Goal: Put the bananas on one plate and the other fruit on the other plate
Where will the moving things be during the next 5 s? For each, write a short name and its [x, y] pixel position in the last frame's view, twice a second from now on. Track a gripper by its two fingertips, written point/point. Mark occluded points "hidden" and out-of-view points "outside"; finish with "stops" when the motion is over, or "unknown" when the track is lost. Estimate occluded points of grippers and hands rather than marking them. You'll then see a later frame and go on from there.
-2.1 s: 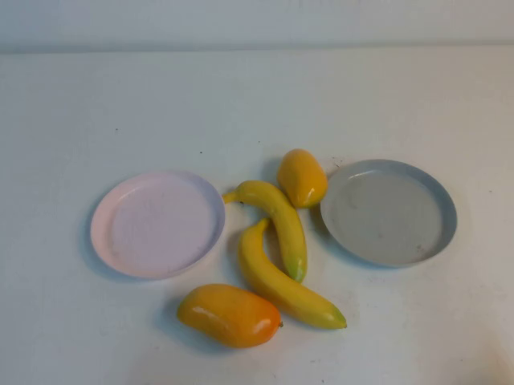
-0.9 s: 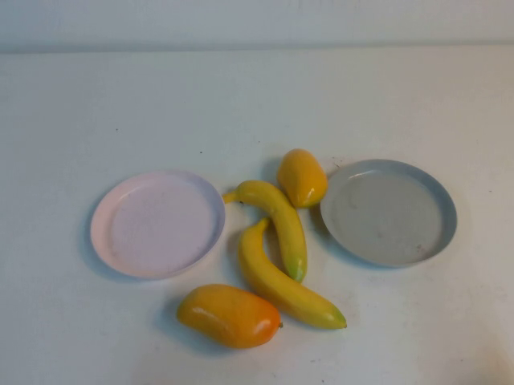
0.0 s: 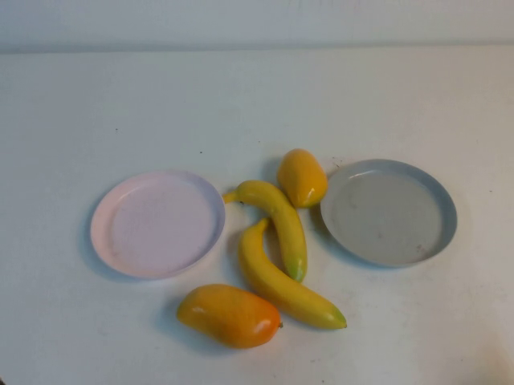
orange-red mango: [229, 315] [229, 315] [229, 315] [230, 313] [233, 305] [228, 286] [197, 214] [140, 217] [119, 217] stops
robot's left gripper: outside [69, 308]/[70, 308] [208, 294]/[208, 294] [231, 260]/[227, 317] [237, 272]/[224, 326] [237, 277]/[226, 322] [182, 202]/[206, 237] [109, 212]/[145, 231] [105, 188]/[153, 204] [212, 139]/[260, 152] [266, 155]/[312, 160]

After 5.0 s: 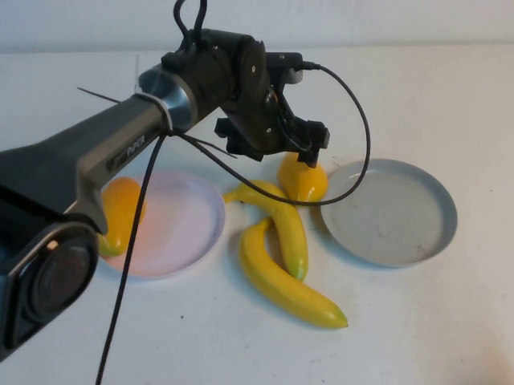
yellow mango: [302, 178] [301, 180] [302, 184] [269, 135] [217, 161] [170, 219] [164, 229] [162, 236] stops
smaller banana: [282, 219] [278, 221] [270, 222] [267, 224] stops
larger banana: [281, 285] [274, 288] [262, 294] [254, 298] stops
robot's left gripper: [266, 155]/[312, 160] [280, 166]/[324, 169] [285, 167]/[321, 171] [256, 117]/[296, 128] [195, 133]/[236, 151] [147, 197]/[185, 216] [153, 205]/[192, 223] [156, 192]/[185, 203] [133, 147]/[134, 147] [56, 254]/[56, 254] [67, 253]/[68, 253]

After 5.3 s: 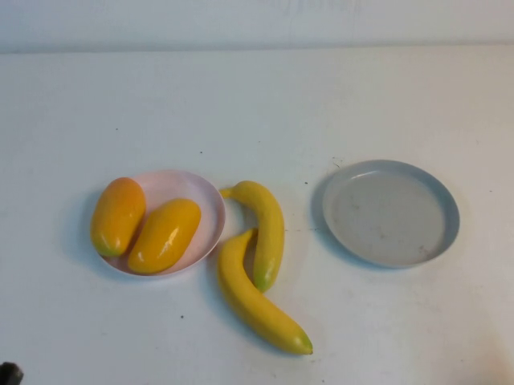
smaller banana: [266, 225] [266, 225] [266, 225] [266, 225] [266, 225] [266, 225] [266, 225] [266, 225] [266, 225] [269, 222] [282, 211]
robot's right gripper: outside outside outside outside outside outside outside [384, 261]/[384, 261] [268, 224]/[287, 219] [255, 212]/[282, 205] [258, 216]/[279, 210]

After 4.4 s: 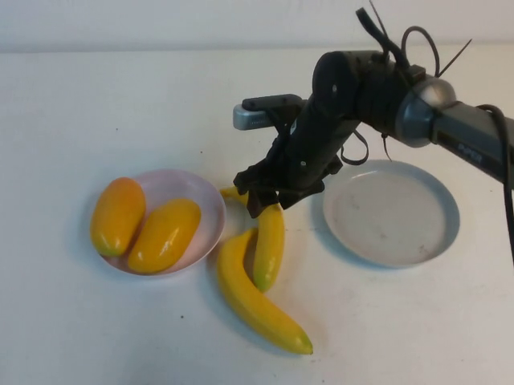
smaller banana: [266, 225] [279, 213] [314, 203] [412, 201] [409, 203] [407, 205] stops
larger banana: [252, 299] [252, 299] [252, 299] [252, 299] [252, 299] [252, 299] [252, 299] [252, 297] [254, 286] [309, 243] [354, 205]
robot's right gripper: [253, 210]/[279, 204] [258, 218]/[280, 211] [293, 182]/[316, 175] [405, 194]/[432, 192] [399, 186]/[427, 185] [394, 194]/[428, 192] [274, 292]/[303, 270] [236, 317]/[262, 292] [245, 313]/[263, 296] [352, 199]/[376, 193] [339, 216]/[366, 211]

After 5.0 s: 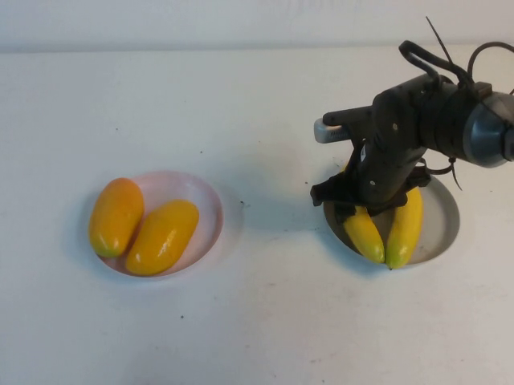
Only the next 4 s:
robot's right gripper: [339, 216]/[366, 211] [356, 194]/[385, 189] [494, 236]/[494, 236] outside outside outside outside outside outside

